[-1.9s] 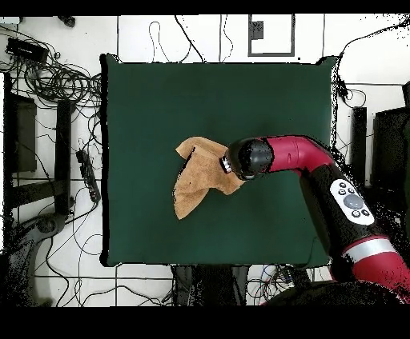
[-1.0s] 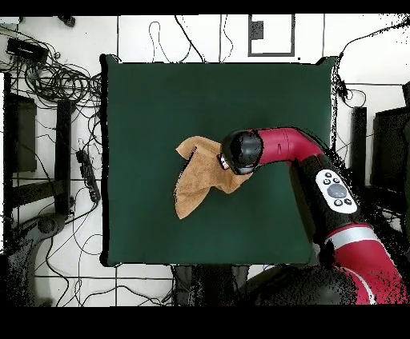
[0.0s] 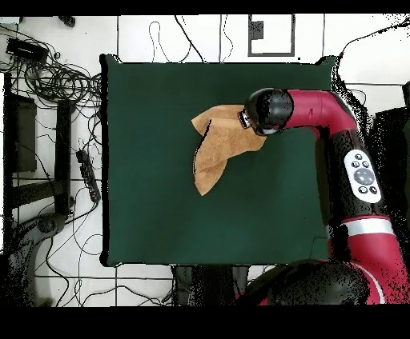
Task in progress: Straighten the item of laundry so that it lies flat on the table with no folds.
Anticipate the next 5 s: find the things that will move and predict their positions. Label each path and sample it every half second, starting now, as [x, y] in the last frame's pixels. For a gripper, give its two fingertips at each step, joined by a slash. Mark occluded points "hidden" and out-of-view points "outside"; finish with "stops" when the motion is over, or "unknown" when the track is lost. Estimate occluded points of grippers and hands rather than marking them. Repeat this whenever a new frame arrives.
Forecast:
tan towel: [229, 138] [236, 126] stops
gripper: [256, 115]/[256, 115] [266, 103]/[266, 103] [262, 103]/[274, 97] [263, 99]/[275, 93] [262, 99]/[275, 92] [261, 115]/[273, 109] [258, 124]/[271, 119] [255, 128]/[268, 123] [252, 134]/[264, 130] [242, 141]/[254, 138] [230, 145]/[243, 143]

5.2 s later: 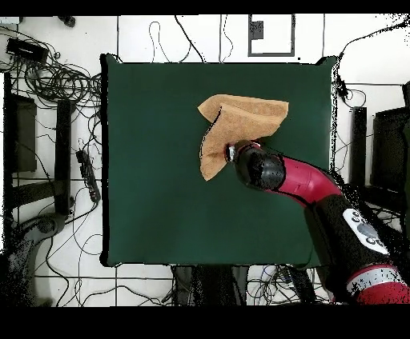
tan towel: [236, 125] [236, 125] [236, 125] [235, 125] [235, 125] [236, 125] [239, 126] [241, 126] [244, 128] [247, 131] [249, 133]
gripper: [235, 146]/[248, 145] [237, 146]/[249, 143] [235, 141]/[247, 138] [232, 139]/[244, 137] [239, 138]/[239, 138] [243, 137]/[243, 137] [249, 134]/[249, 134] [256, 133]/[256, 133] [259, 138]/[259, 138] [262, 140]/[262, 140] [264, 146]/[264, 146]

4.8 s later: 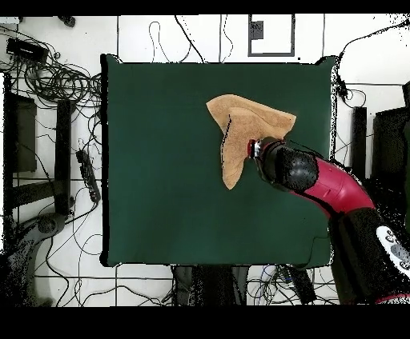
tan towel: [248, 132] [251, 135] [253, 138] stops
gripper: [262, 142]/[262, 142] [265, 147]/[265, 147] [269, 156]/[269, 156] [275, 160]/[275, 160] [276, 165]/[276, 165] [271, 172]/[272, 172] [261, 173]/[274, 176] [258, 172]/[271, 175] [250, 167]/[263, 169] [238, 160]/[251, 162] [220, 158]/[233, 157]

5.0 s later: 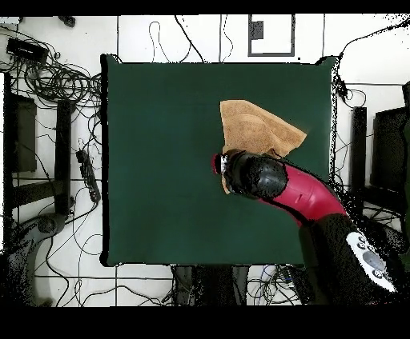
gripper: [215, 157]/[228, 156] [208, 141]/[221, 137] [209, 107]/[223, 102] [214, 82]/[227, 74] [222, 84]/[233, 73] [247, 92]/[256, 80] [260, 98]/[268, 86] [255, 104]/[263, 92] [246, 112]/[254, 101] [238, 121]/[244, 110] [231, 128]/[238, 117]

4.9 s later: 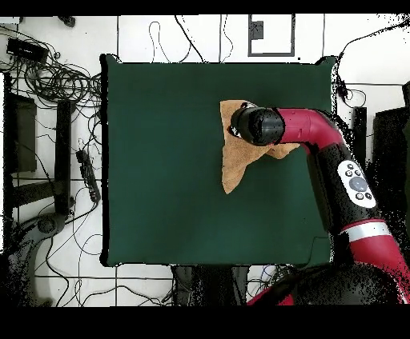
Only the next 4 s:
tan towel: [254, 139] [253, 139] [252, 138] [249, 135] [249, 135] [249, 138] [249, 144] [249, 145] [248, 147]
gripper: [235, 124]/[242, 113] [230, 128]/[237, 118] [229, 124]/[236, 114] [230, 115]/[230, 115] [230, 113]/[230, 113] [231, 118]/[231, 118] [229, 127]/[229, 127] [229, 129]/[229, 129] [228, 131]/[228, 131]

